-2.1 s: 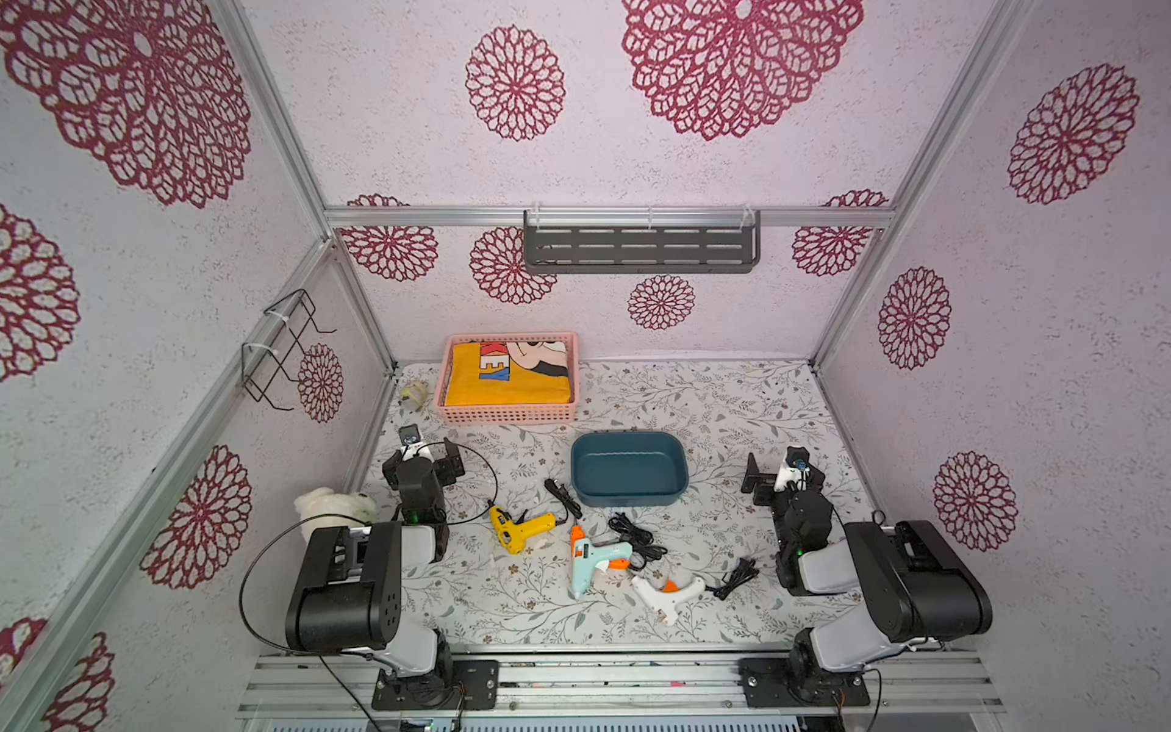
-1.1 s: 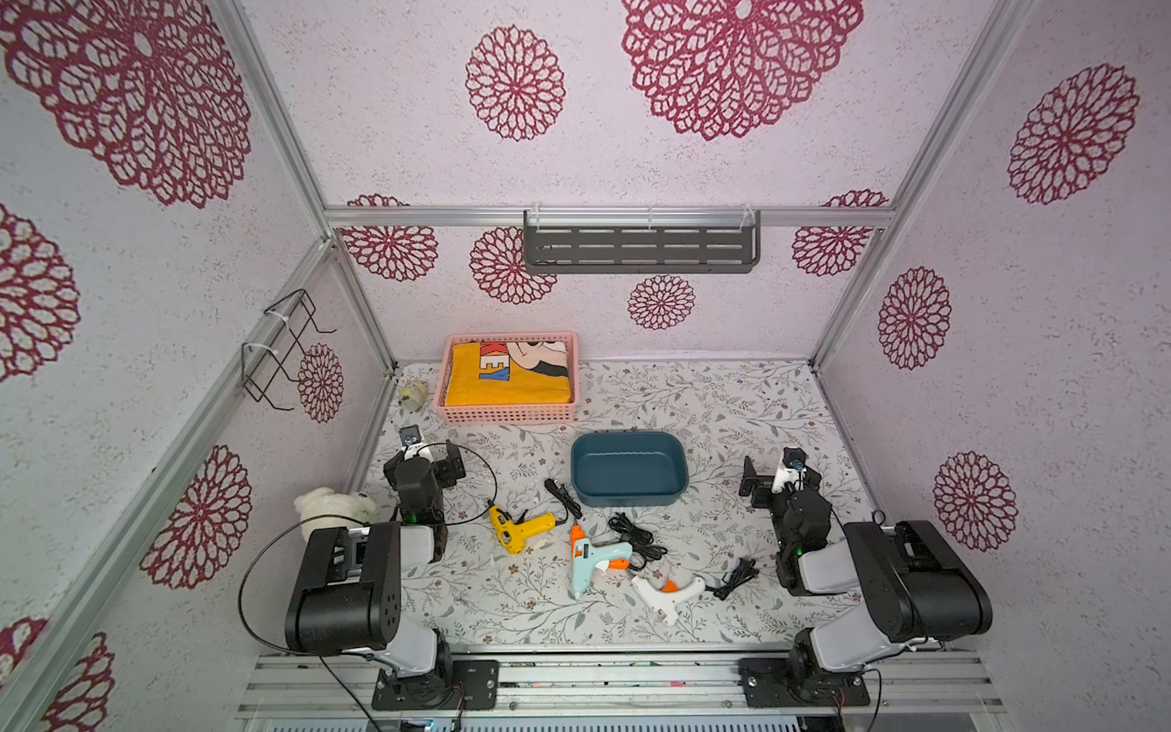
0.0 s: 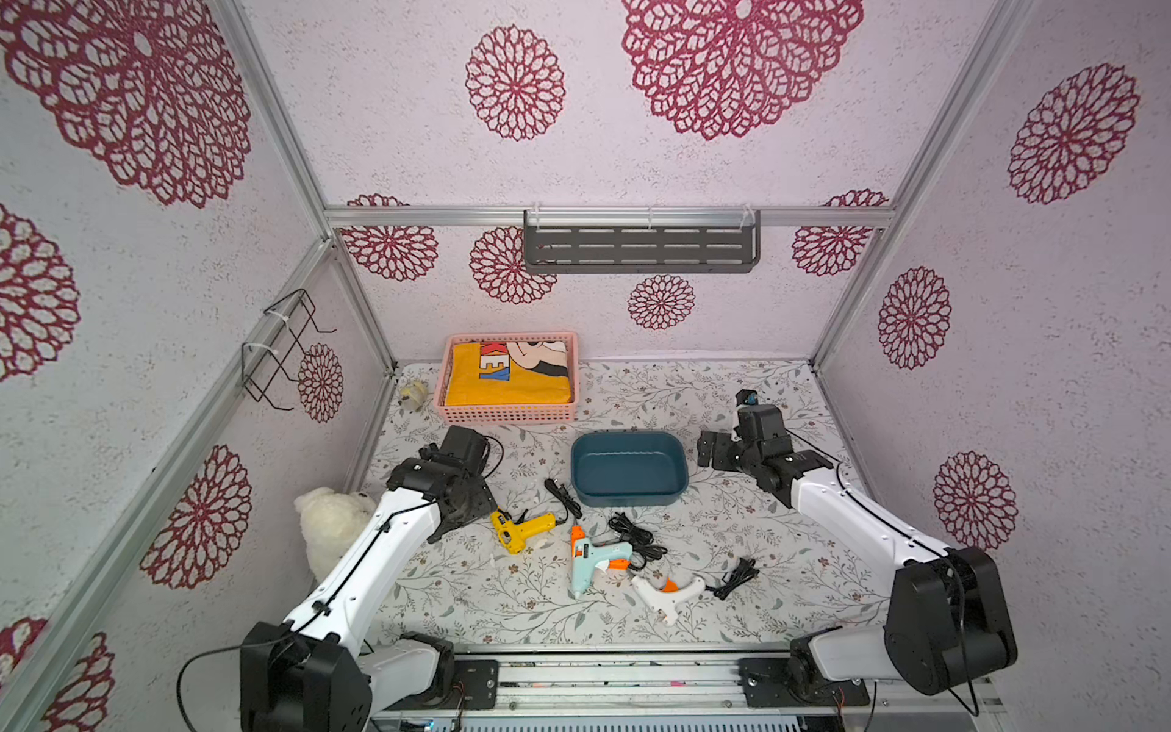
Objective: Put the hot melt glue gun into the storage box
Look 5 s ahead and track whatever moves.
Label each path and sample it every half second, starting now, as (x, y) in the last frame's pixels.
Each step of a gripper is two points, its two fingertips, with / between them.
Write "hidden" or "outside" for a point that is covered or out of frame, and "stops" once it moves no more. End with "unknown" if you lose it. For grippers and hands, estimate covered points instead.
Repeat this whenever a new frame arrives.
yellow glue gun: (520, 531) (520, 531) (520, 531) (520, 531) (512, 534) (526, 463) (568, 440) (592, 456) (604, 474) (609, 482) (608, 483)
robot's left gripper: (443, 525)/(481, 505) (468, 538)/(505, 520) (481, 527)/(513, 511) (487, 527)/(511, 516) (480, 524)/(499, 517) (481, 435)/(502, 431) (555, 422)/(574, 423) (577, 435)/(596, 435) (590, 452)/(608, 452) (585, 463)/(603, 463) (577, 441)/(613, 443)
robot's right gripper: (698, 444)/(742, 448) (688, 463)/(731, 467) (687, 462)/(731, 465) (688, 463)/(731, 466) (689, 462)/(732, 466) (694, 460)/(737, 464) (711, 453)/(755, 458) (711, 458)/(755, 464) (712, 466)/(757, 472) stops

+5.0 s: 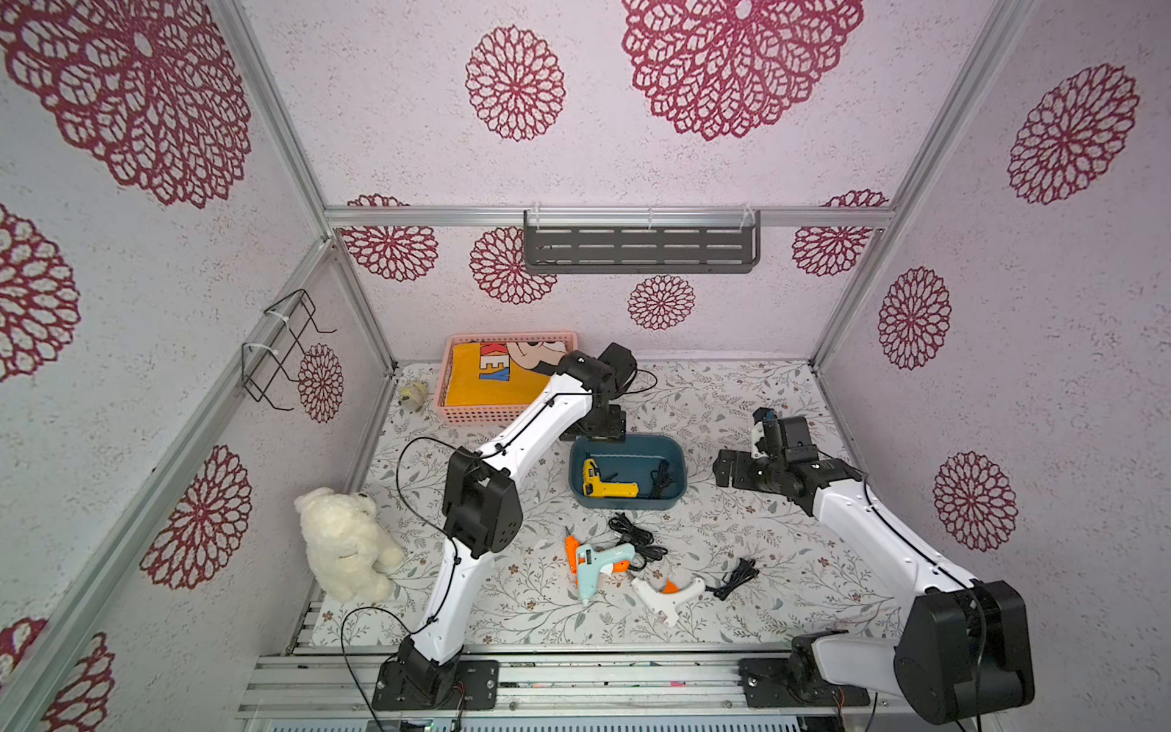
mint glue gun: (598, 565) (598, 565) (598, 565) (598, 565) (599, 565) (601, 559) (604, 549) (608, 508) (611, 468) stops
robot's left gripper: (576, 438)/(613, 440) (551, 563)/(594, 566) (576, 578)/(614, 578) (575, 578)/(611, 578) (571, 577)/(604, 578) (574, 580)/(600, 581) (579, 567)/(601, 568) (583, 512)/(606, 516) (586, 478)/(606, 481) (592, 471)/(611, 475) (582, 473)/(614, 480)

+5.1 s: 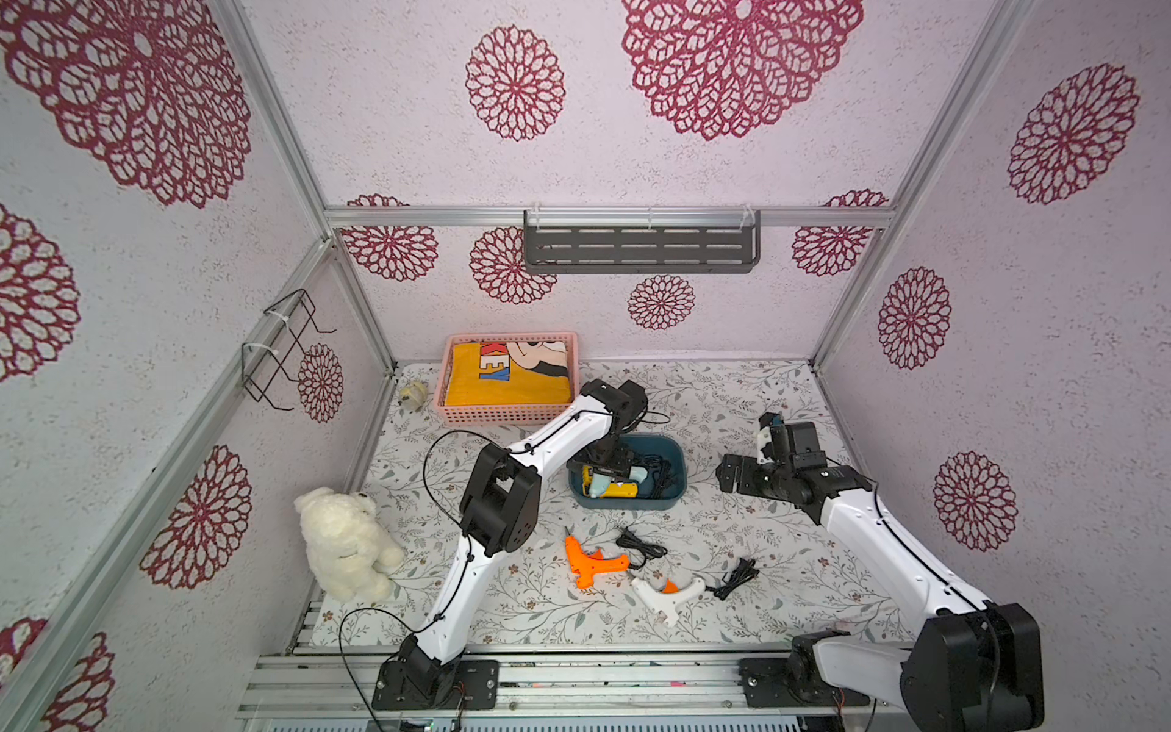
robot's left gripper: (580, 472)/(616, 480) (547, 484)/(591, 488) (541, 554)/(583, 548) (557, 552)/(592, 545) (561, 551)/(585, 546) (563, 554)/(583, 549) (564, 553)/(579, 550) (558, 560)/(581, 555) (561, 563)/(578, 558) (557, 569)/(577, 563) (523, 544)/(553, 530)
robot's right gripper: (718, 472)/(762, 479) (718, 475)/(763, 482) (716, 475)/(761, 482) (716, 475)/(760, 483) (716, 475)/(760, 483) (717, 475)/(761, 483) (717, 486)/(761, 493) (716, 485)/(760, 493) (715, 480)/(758, 488) (712, 481)/(755, 489) (636, 512)/(668, 535)

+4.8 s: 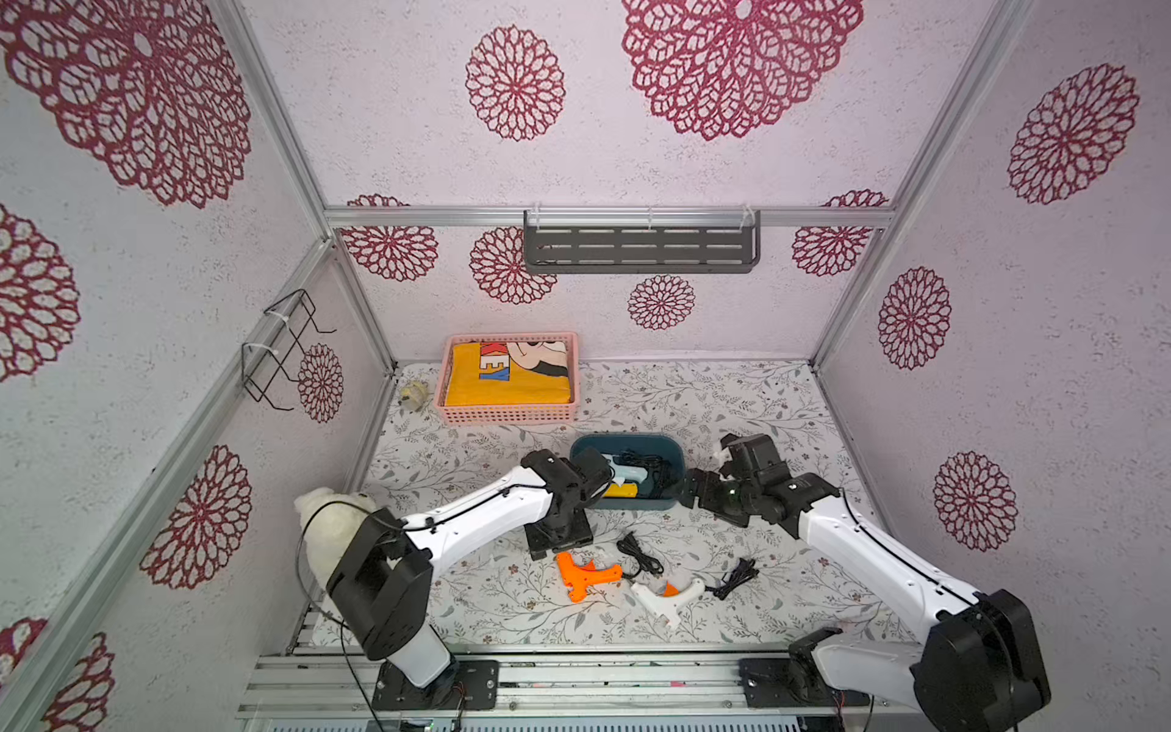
orange glue gun: (584, 575) (584, 575) (584, 575) (584, 575) (582, 573) (595, 561) (613, 522) (605, 471) (606, 467) (601, 469) (596, 472)
robot's left gripper: (545, 554)/(575, 544) (499, 534)/(528, 518) (490, 539)/(520, 521) (489, 536)/(517, 519) stops
robot's right gripper: (672, 492)/(708, 507) (596, 557)/(625, 591) (587, 559)/(605, 591) (602, 566)/(615, 588) (604, 561)/(611, 572) (619, 557)/(630, 568) (638, 507)/(648, 519) (629, 458)/(636, 470) (633, 461)/(640, 473) (634, 468)/(640, 480) (616, 467)/(621, 479)

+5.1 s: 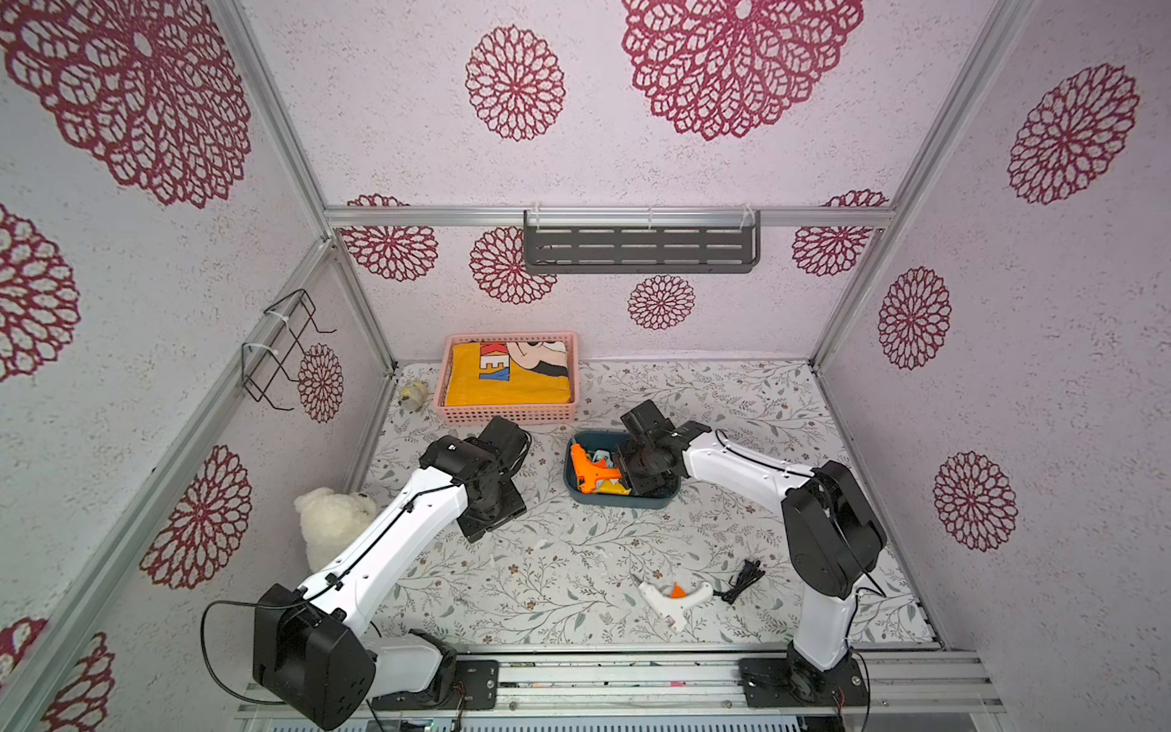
white glue gun: (675, 600) (675, 600) (675, 600) (675, 600) (675, 600) (675, 600) (675, 600) (676, 601) (679, 602) (677, 602) (646, 518)
robot's left gripper: (483, 530)/(511, 513) (482, 530)/(511, 514) (486, 524)/(515, 508) (539, 528)/(571, 517) (606, 570)/(642, 553) (618, 582)/(653, 561) (634, 600)/(668, 580) (636, 608)/(666, 591) (649, 601)/(667, 592) (648, 592)/(662, 586) (611, 496)/(629, 492)
robot's right gripper: (616, 467)/(620, 479) (619, 469)/(628, 494) (618, 444)/(632, 478) (680, 462)/(706, 494) (732, 487)/(767, 516) (741, 488)/(779, 517) (745, 493)/(785, 522) (747, 496)/(787, 525) (748, 499)/(788, 529) (751, 498)/(791, 528) (750, 489)/(789, 519)

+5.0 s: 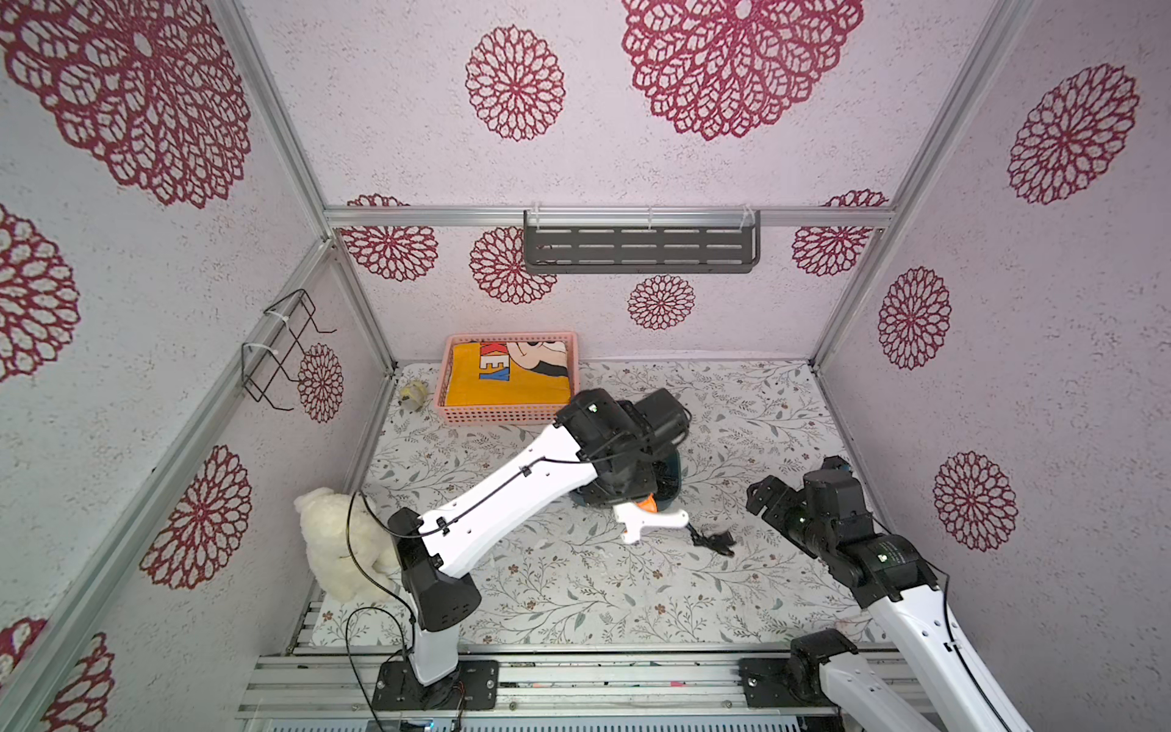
orange glue gun: hidden (602, 478) (609, 476) (609, 474) (610, 476) (615, 477) (617, 476) (620, 475) (620, 474) (624, 476) (629, 479)
white glue gun: (646, 518) (584, 463) (604, 448) (611, 439) (598, 446) (598, 459) (594, 467) (592, 471) (589, 472) (591, 476) (593, 481)
robot's left gripper: (611, 496)/(629, 492) (559, 441)/(574, 440) (578, 429)/(593, 427) (584, 419)/(598, 416) (576, 429)/(589, 426) (578, 448)/(591, 446) (588, 462)/(595, 462) (570, 468)/(593, 467) (591, 452)/(611, 450) (600, 478)/(613, 476) (591, 484)/(616, 481)
robot's right gripper: (750, 489)/(789, 519) (744, 485)/(782, 512) (742, 484)/(779, 511) (739, 483)/(777, 509) (738, 483)/(776, 509) (736, 483)/(774, 509) stops

